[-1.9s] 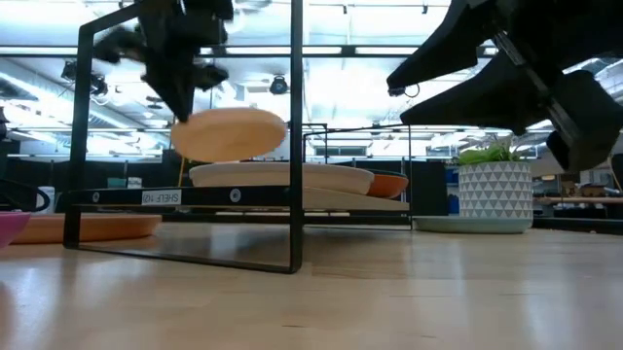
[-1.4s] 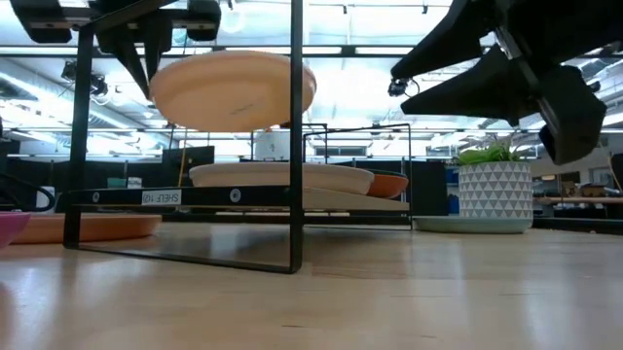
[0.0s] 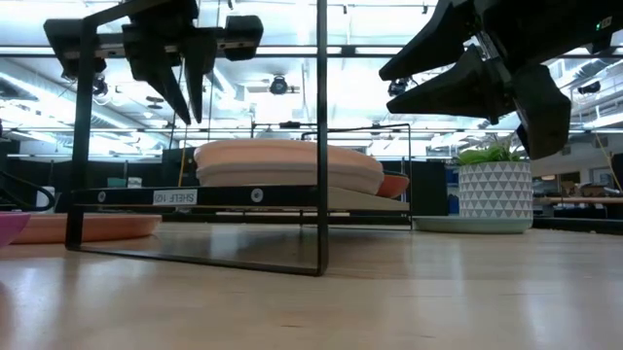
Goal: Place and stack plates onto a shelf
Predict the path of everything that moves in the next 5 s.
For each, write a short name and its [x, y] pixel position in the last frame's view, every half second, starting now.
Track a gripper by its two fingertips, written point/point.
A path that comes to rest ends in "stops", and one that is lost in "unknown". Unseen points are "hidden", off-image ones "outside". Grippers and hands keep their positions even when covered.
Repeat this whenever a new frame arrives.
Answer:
terracotta plate: [78, 227] [78, 227] [78, 227] [78, 227] [78, 227] [78, 227] [78, 227] [95, 167] [115, 91] [184, 63] [253, 76]
robot's left gripper: [206, 118]/[198, 120] [221, 48]/[214, 48] outside [124, 68]/[122, 66] [11, 118]/[8, 116] [13, 206]/outside [8, 224]/outside outside [42, 73]/[41, 73] outside [268, 25]/[268, 23]
robot's right gripper: [388, 107]/[382, 78] [369, 118]/[358, 94] [317, 118]/[311, 106] [320, 102]/[315, 93] [378, 33]/[372, 31] [398, 49]/[387, 51] [400, 45]/[388, 47] [404, 41]/[391, 44] [404, 41]/[391, 43] [414, 37]/[408, 34] [442, 70]/[433, 66]

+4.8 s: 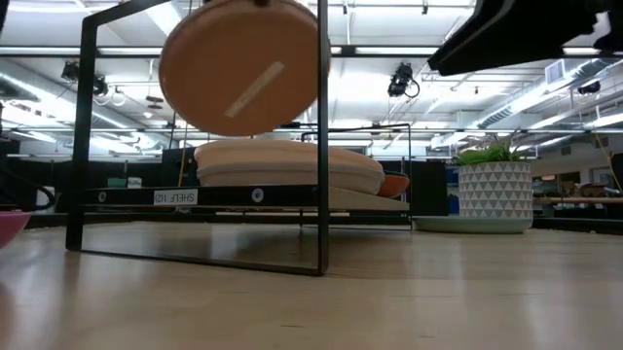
terracotta plate: [244, 65] [267, 93] [278, 107] [284, 134] [285, 149] stops
robot's left gripper: [263, 6]/[264, 4] [266, 51]/[266, 50] [250, 67]/[249, 66] [250, 89]/[237, 83] outside outside outside outside outside outside outside
robot's right gripper: [437, 73]/[429, 68] [443, 69]/[433, 66] [445, 68]/[434, 66] [444, 64]/[433, 63] [433, 66]/[424, 66] [318, 79]/[313, 82] [229, 119]/[226, 116] [247, 104]/[242, 103] [304, 120]/[298, 117] [355, 79]/[350, 77] [356, 81]/[351, 79]

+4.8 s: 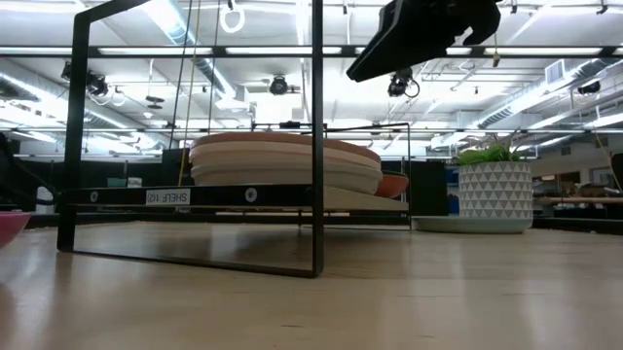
magenta deep plate: [8, 228] [8, 228] [29, 241] hidden hidden hidden [310, 63] [318, 53] [326, 75] [336, 107] [347, 140]
robot's left gripper: outside outside outside outside outside outside [269, 44]/[267, 43] [267, 41]/[264, 40] [280, 10]/[269, 7] [232, 12]/[222, 6] outside
robot's right gripper: [355, 79]/[351, 77] [363, 96]/[358, 94] [365, 80]/[360, 79] [374, 69]/[367, 70] [409, 81]/[403, 77] [413, 48]/[407, 34] [359, 59]/[350, 20] [345, 61]/[342, 43] [356, 82]/[354, 69] [351, 120]/[349, 110] [355, 153]/[352, 144]

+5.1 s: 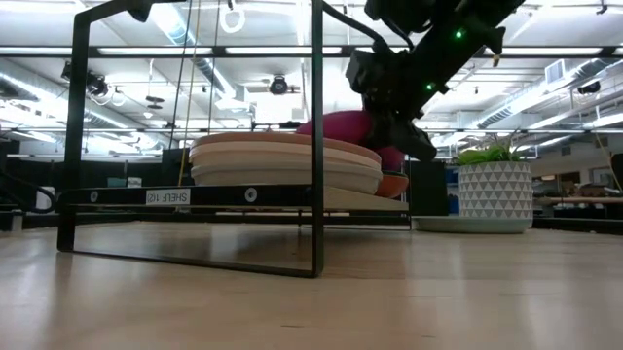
magenta deep plate: [349, 144] [350, 156] [352, 171] stops
green plate: [472, 225] [472, 225] [472, 225] [472, 225] [472, 225] [472, 225] [472, 225] [483, 216] [473, 168] [393, 104] [283, 131]
robot's left gripper: outside outside [180, 1]/outside [187, 7]/outside outside [153, 28]/[146, 9] [147, 21]/[137, 2] [131, 9]/outside [126, 6]/outside [148, 20]/[141, 1] [142, 20]/[133, 1]
robot's right gripper: [355, 154]/[352, 145] [354, 128]/[343, 110] [357, 122]/[356, 108] [321, 147]/[322, 139] [336, 123]/[336, 116] [451, 187]/[447, 181] [469, 223]/[470, 216] [486, 234]/[486, 234] [507, 149]/[507, 149] [418, 73]/[416, 73] [340, 124]/[335, 122]

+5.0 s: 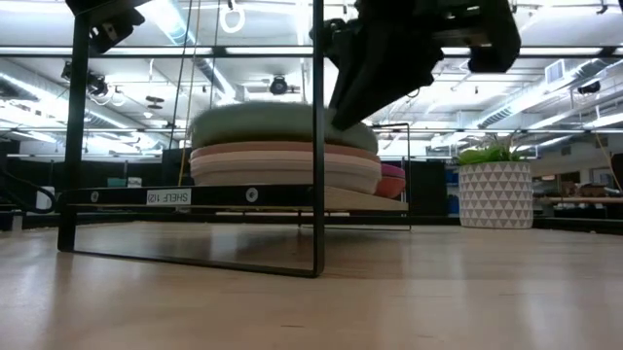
green plate: [283, 131] [286, 142] [285, 145] [282, 152] stops
blue deep plate: hidden hidden hidden hidden hidden hidden [603, 208] [547, 154] [506, 81] [439, 61] [384, 75]
robot's left gripper: [142, 20]/[133, 1] [141, 21]/[133, 2] [137, 21]/[128, 1] [116, 14]/outside [129, 21]/[115, 2] [129, 22]/[116, 3] outside outside outside outside outside
robot's right gripper: [340, 124]/[335, 122] [373, 89]/[357, 89] [342, 138]/[334, 133] [515, 86]/[489, 92] outside outside [545, 195]/[543, 195] [462, 130]/[461, 130] [420, 62]/[419, 62] [373, 53]/[372, 53] [336, 52]/[336, 52]

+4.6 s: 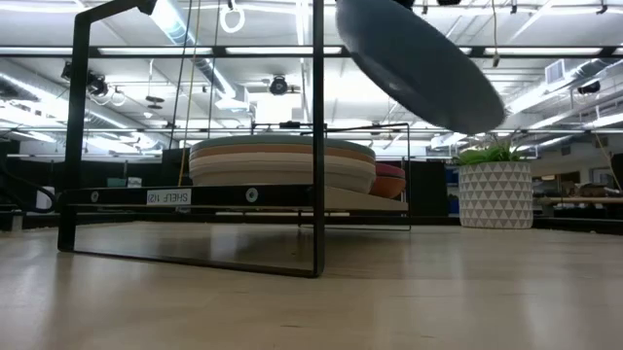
blue deep plate: [420, 60] [371, 80] [340, 91] [336, 80] [333, 63] [331, 45] [328, 41] [321, 68] [329, 112] [349, 148] [350, 166]
robot's left gripper: outside outside [228, 19]/[226, 18] [262, 25]/[257, 46] [278, 4]/[269, 40] [280, 11]/[273, 36] [278, 26]/[273, 41] [277, 46]/[271, 58] [286, 85]/[281, 94] [312, 112]/[308, 124] [294, 45]/[294, 50]
robot's right gripper: [359, 48]/[358, 48] [326, 52]/[326, 51] [322, 70]/[322, 70] [339, 82]/[339, 82] [345, 84]/[345, 84] [342, 74]/[342, 76] [336, 62]/[336, 65] [337, 11]/[338, 13] outside outside [359, 13]/[359, 16]

